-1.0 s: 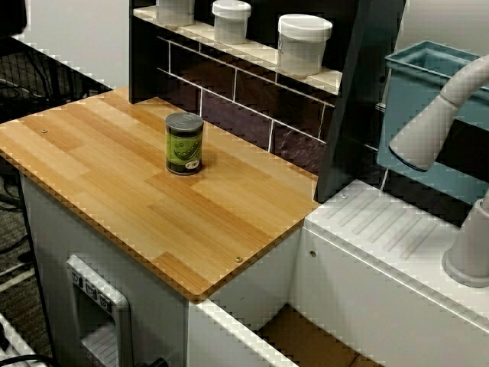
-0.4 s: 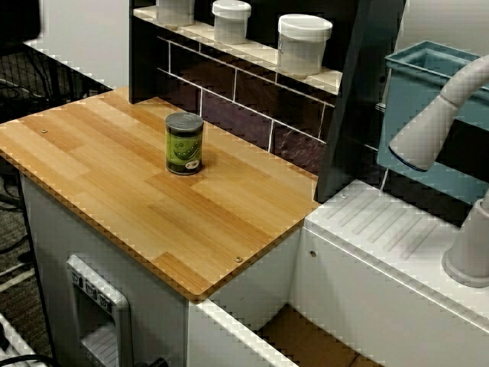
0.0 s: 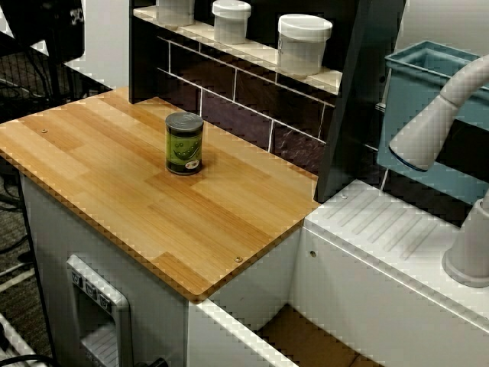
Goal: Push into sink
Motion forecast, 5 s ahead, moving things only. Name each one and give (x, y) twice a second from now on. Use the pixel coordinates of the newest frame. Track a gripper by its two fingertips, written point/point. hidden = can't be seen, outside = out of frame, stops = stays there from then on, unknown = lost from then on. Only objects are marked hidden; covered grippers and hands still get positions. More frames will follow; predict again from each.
green-labelled tin can: (184, 143) (184, 143) (184, 143) (184, 143) (184, 143) (184, 143) (192, 147) (211, 157) (230, 167) stops
black robot gripper: (72, 60)/(65, 55) (83, 71)/(83, 65) (91, 80)/(99, 71) (98, 100)/(111, 89) (114, 131)/(128, 118) (130, 131)/(144, 119) (143, 144)/(158, 133) (150, 150)/(166, 137) (157, 157)/(174, 141) (161, 134)/(174, 120) (171, 141)/(182, 126)

